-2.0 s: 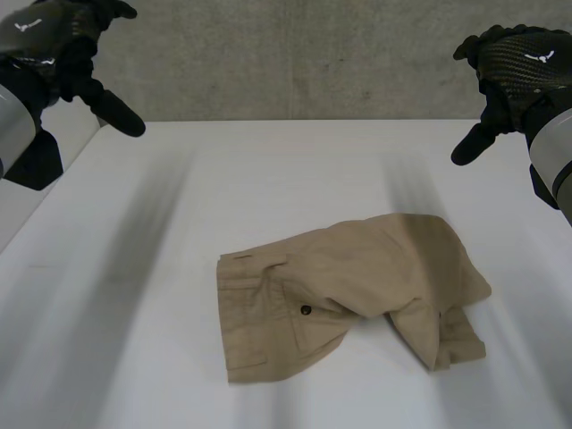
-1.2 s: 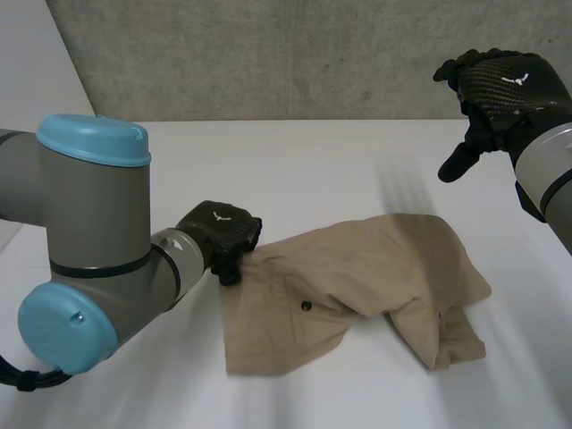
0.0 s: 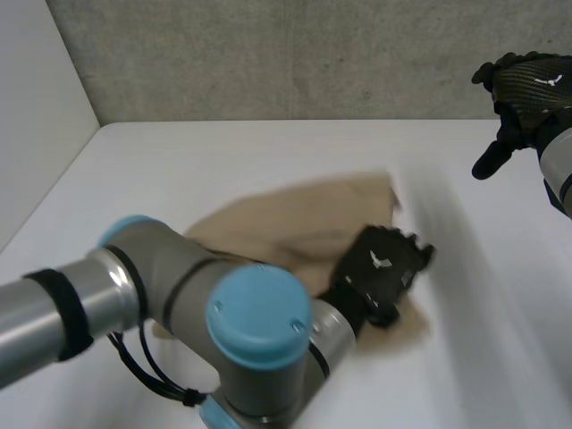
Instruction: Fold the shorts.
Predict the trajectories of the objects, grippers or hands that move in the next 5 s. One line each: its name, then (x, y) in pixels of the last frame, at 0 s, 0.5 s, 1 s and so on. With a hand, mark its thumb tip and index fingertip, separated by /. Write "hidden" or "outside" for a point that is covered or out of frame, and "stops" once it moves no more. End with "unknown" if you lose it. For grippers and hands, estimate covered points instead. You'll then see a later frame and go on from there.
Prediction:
khaki shorts: (291, 263) (306, 281) (306, 253) (308, 113) (303, 172) (298, 236) (295, 233) (268, 208) (280, 228) (304, 54) (283, 219)
left robot hand: (388, 320)/(431, 251) (321, 273)/(366, 187) (209, 229)/(224, 190) (169, 98)/(176, 63) (184, 163)/(190, 134) (199, 231)/(206, 206) (194, 228)/(200, 206) (164, 202)/(175, 173) (164, 223)/(177, 193) outside (175, 355)/(191, 322)
right robot hand: (478, 174)/(475, 80) (457, 202)/(446, 120) (395, 236)/(379, 191) (412, 93)/(401, 58) (401, 156)/(391, 105) (385, 245)/(374, 189) (372, 297)/(359, 261) (402, 210)/(387, 179) (420, 198)/(399, 170) (456, 13)/(440, 0) (424, 242)/(400, 210)

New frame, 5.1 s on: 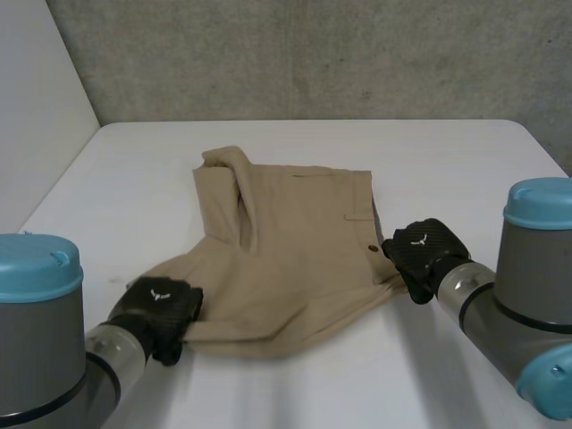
khaki shorts: (278, 259) (265, 298) (263, 304) (257, 300) (254, 298) stops
left robot hand: (175, 355)/(191, 322) (171, 311)/(198, 246) (190, 250)/(216, 195) (172, 244)/(189, 215) (160, 243)/(172, 221) (163, 239)/(175, 221) (139, 266)/(151, 243) (150, 237)/(165, 204) (146, 248)/(159, 227) (123, 260)/(132, 239) (130, 295)/(143, 254)
right robot hand: (416, 298)/(391, 261) (426, 336)/(397, 301) (425, 343)/(399, 311) (424, 349)/(400, 319) (423, 352)/(399, 322) (423, 354)/(399, 325) (423, 356)/(399, 327) (424, 357)/(399, 327) (424, 358)/(399, 328) (422, 359)/(397, 330) (415, 366)/(385, 331)

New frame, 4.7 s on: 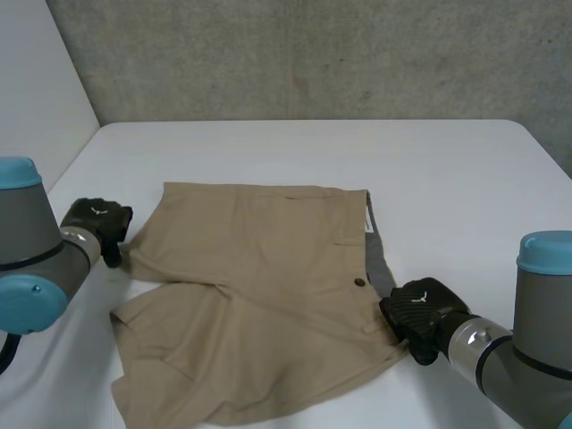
khaki shorts: (251, 301) (251, 301) (251, 301) (248, 297) (246, 290) (249, 277) (248, 251) (247, 224) (255, 226) (268, 229) (281, 233)
left robot hand: (115, 263)/(123, 240) (138, 313)/(154, 261) (161, 363)/(184, 283) (171, 383)/(203, 295) (187, 427)/(213, 344) (181, 369)/(196, 308) (178, 269)/(186, 230) (186, 162)/(194, 124) (187, 157)/(196, 99) (165, 181)/(172, 120) (144, 204)/(149, 141)
right robot hand: (422, 359)/(396, 331) (412, 369)/(379, 332) (401, 379)/(363, 332) (396, 320)/(362, 280) (368, 298)/(346, 264) (369, 284)/(349, 251) (359, 243)/(342, 212) (344, 181)/(328, 140) (355, 172)/(338, 120) (387, 203)/(373, 162) (420, 234)/(407, 204)

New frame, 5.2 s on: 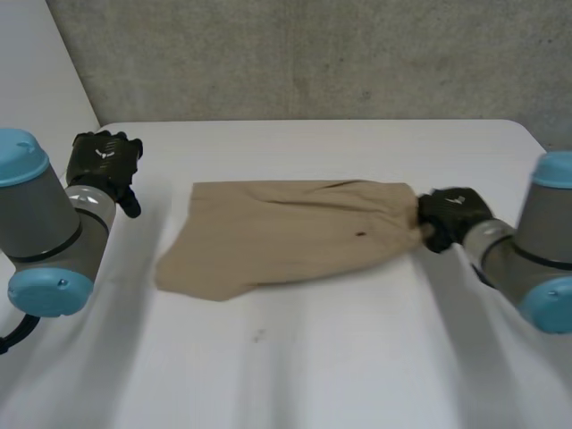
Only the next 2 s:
khaki shorts: (286, 234) (285, 241) (283, 249) (280, 258) (277, 265)
left robot hand: (135, 214)/(139, 149) (153, 203)/(154, 132) (177, 210)/(177, 136) (208, 243)/(214, 170) (233, 270)/(243, 198)
right robot hand: (433, 247)/(421, 221) (328, 277)/(294, 245) (278, 288)/(235, 247) (311, 272)/(278, 215) (337, 259)/(313, 189)

